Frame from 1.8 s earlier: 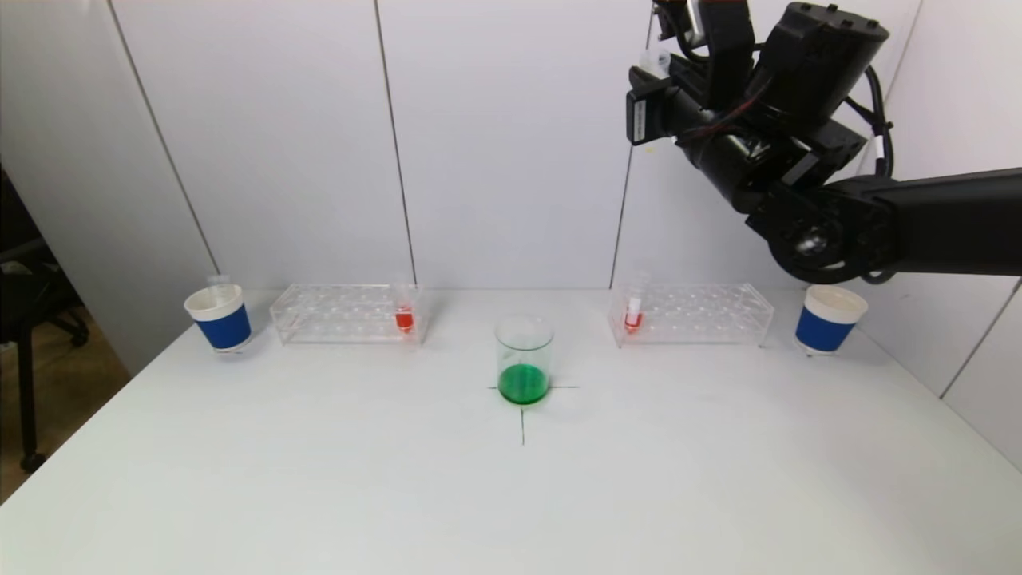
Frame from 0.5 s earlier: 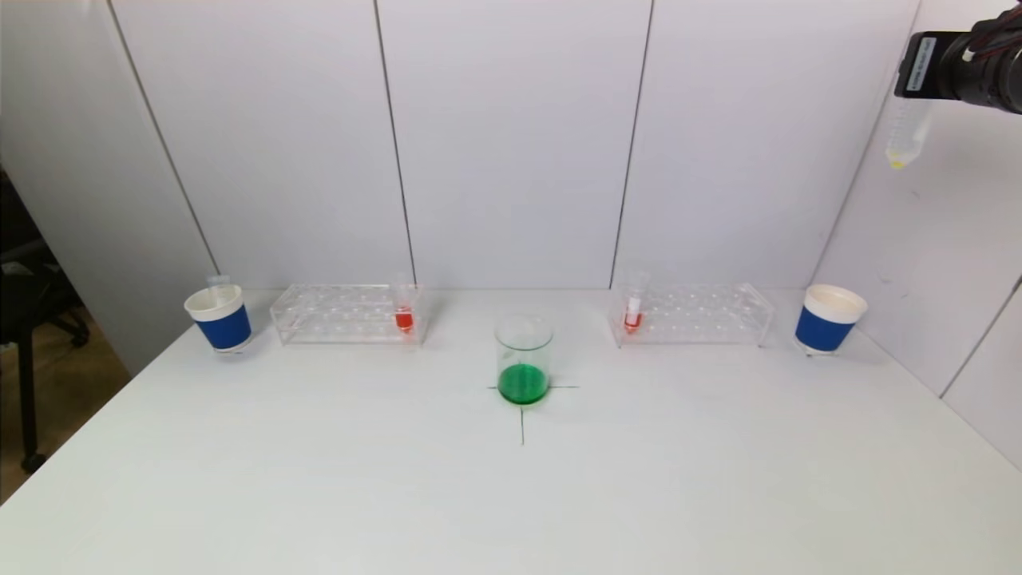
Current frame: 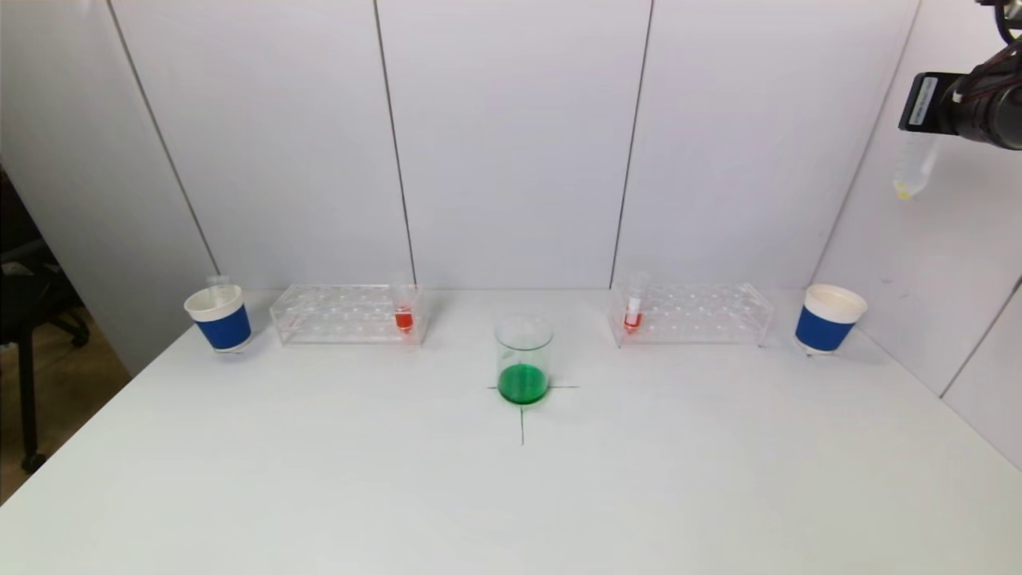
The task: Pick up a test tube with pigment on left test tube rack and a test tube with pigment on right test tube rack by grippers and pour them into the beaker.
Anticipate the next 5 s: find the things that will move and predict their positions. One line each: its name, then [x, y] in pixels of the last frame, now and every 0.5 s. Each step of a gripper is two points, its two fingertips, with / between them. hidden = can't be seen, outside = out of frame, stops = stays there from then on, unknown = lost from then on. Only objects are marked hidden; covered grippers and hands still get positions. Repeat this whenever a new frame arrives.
clear test tube with yellow residue: [921, 139] [903, 172] [890, 201] [876, 233] [860, 253] [848, 270] [839, 289] [836, 295] [834, 297] [829, 303] [821, 309]
robot's right gripper: [924, 95]/[951, 97] [905, 132]/[929, 134] [893, 168]/[914, 171] [878, 202]/[898, 205] [861, 221]/[879, 224] [851, 237]/[869, 240] [846, 254]/[864, 258] [841, 265]/[858, 268] [841, 264]/[859, 268] [835, 262]/[867, 268] [816, 257]/[889, 271]

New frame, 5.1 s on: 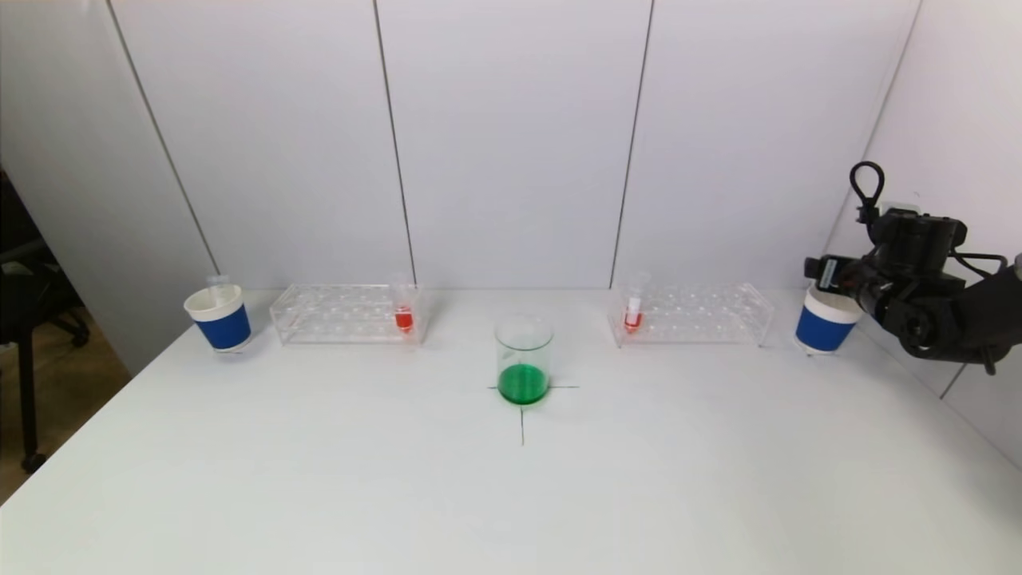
robot's right gripper: [817, 255]/[891, 269] [829, 236]/[913, 251] [915, 288]/outside outside outside outside outside outside stops

